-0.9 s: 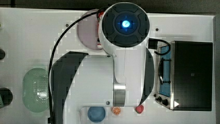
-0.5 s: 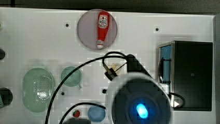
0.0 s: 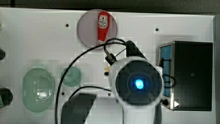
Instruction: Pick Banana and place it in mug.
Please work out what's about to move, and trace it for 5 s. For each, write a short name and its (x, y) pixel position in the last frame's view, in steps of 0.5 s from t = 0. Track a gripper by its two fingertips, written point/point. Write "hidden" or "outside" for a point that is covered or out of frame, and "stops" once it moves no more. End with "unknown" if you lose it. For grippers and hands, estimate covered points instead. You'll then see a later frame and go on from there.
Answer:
peeled yellow banana: (113, 70) (113, 70) (113, 70) (113, 70) hidden hidden hidden hidden (70, 74) (65, 76) hidden
gripper: (128, 82)/(114, 63) (122, 83)/(109, 72) (121, 82)/(108, 75) (124, 77)/(113, 71) (115, 73)/(109, 71) (120, 78)/(114, 75) (124, 65)/(116, 61) (93, 71)/(85, 69) (67, 84)/(59, 84) (62, 81)/(54, 78) (75, 88)/(65, 83)

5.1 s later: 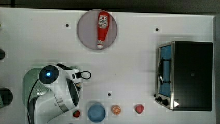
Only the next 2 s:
gripper: (76, 89)/(65, 83) (76, 83)/(62, 75) (96, 73)/(80, 58) (145, 82)/(133, 59) (135, 86)/(122, 65)

